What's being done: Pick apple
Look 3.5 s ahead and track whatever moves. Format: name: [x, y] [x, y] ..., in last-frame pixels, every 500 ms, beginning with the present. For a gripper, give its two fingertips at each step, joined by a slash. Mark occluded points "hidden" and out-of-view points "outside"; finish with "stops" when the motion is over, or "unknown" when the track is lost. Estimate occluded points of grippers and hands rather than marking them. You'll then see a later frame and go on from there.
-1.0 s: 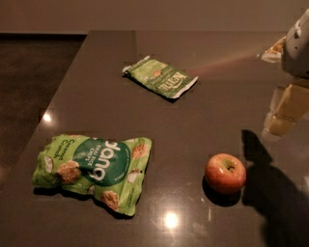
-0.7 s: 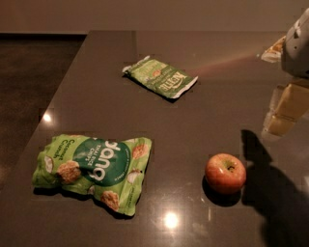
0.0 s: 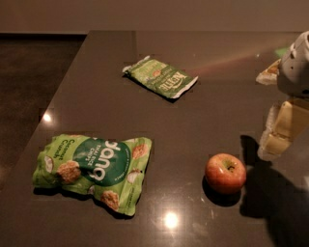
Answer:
red apple: [225, 174] [225, 174] [225, 174] [225, 174] [225, 174] [226, 164] [227, 155] [227, 149]
robot gripper: [257, 80]/[263, 156] [242, 96]/[251, 178] [227, 110]/[239, 195] [217, 121]/[229, 207] [214, 126]/[227, 212] [216, 128]/[225, 197] [217, 129]/[223, 182] [218, 130]/[222, 172]

